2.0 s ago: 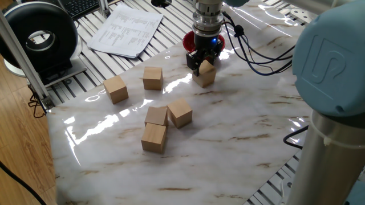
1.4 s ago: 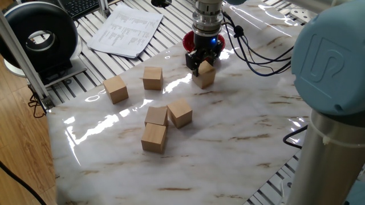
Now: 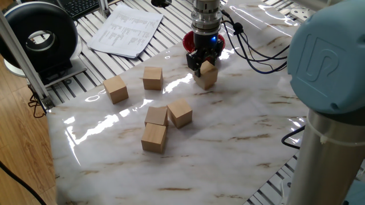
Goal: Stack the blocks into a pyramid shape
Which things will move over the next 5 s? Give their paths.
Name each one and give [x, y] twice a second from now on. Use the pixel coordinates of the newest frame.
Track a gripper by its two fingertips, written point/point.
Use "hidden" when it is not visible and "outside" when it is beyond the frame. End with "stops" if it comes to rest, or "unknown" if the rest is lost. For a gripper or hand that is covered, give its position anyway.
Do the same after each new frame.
wooden cube: [206, 75] [204, 73] [202, 71] [202, 71] [202, 71] [201, 71] stops
gripper: [203, 75]/[205, 73] [202, 71]/[203, 70] [199, 71]/[202, 69] [197, 73]/[205, 68] [194, 74]/[206, 65] [191, 74]/[205, 64] [190, 75]/[204, 64] [190, 75]/[204, 65] [190, 75]/[204, 65] [193, 73]/[207, 63] [193, 72]/[207, 62]

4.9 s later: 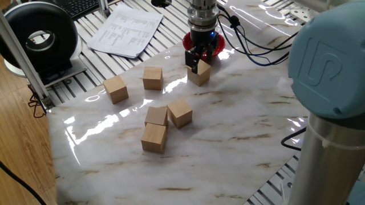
gripper: [194, 73]/[207, 62] [189, 72]/[203, 62] [183, 72]/[195, 60] [179, 71]/[190, 59] [177, 69]/[187, 56] [174, 68]/[183, 56] [176, 66]/[181, 60] [177, 61]/[178, 61] [168, 56]/[168, 56] [162, 52]/[162, 52] [158, 52]/[158, 51]

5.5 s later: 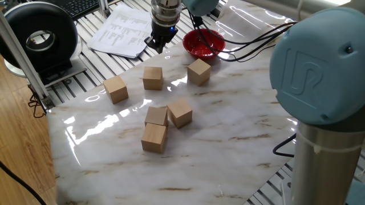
gripper: [158, 53]/[158, 53] [158, 53]/[158, 53] [153, 52]/[153, 52] [154, 51]/[154, 50] [155, 55]/[155, 55] [148, 62]/[148, 62] [147, 66]/[148, 66] [147, 68]/[152, 64] [148, 70]/[157, 54] [153, 71]/[158, 54] [151, 76]/[157, 58]

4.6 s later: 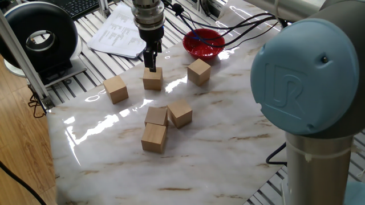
wooden cube: [153, 78] [153, 78] [153, 78] [153, 78] [153, 78] [153, 78] [153, 78] [153, 77] [156, 75] [159, 71] [162, 67]
gripper: [153, 72]/[158, 54] [150, 77]/[157, 59] [150, 80]/[157, 61] [149, 82]/[156, 64] [151, 82]/[157, 64] [149, 85]/[156, 67] [147, 84]/[152, 73] [148, 82]/[153, 72] [150, 79]/[156, 69] [152, 76]/[160, 66] [154, 72]/[162, 63]

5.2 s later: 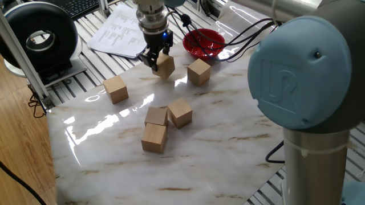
wooden cube: [163, 66] [164, 66] [165, 65] [168, 64] [172, 64] [175, 63] [178, 63] stops
gripper: [156, 70]/[164, 61] [157, 69]/[165, 61] [158, 68]/[167, 61] [161, 67]/[170, 60] [165, 67]/[174, 60] [170, 66]/[178, 60] [170, 66]/[179, 60] [170, 66]/[179, 60] [171, 65]/[179, 60] [172, 66]/[180, 61] [174, 65]/[182, 60]

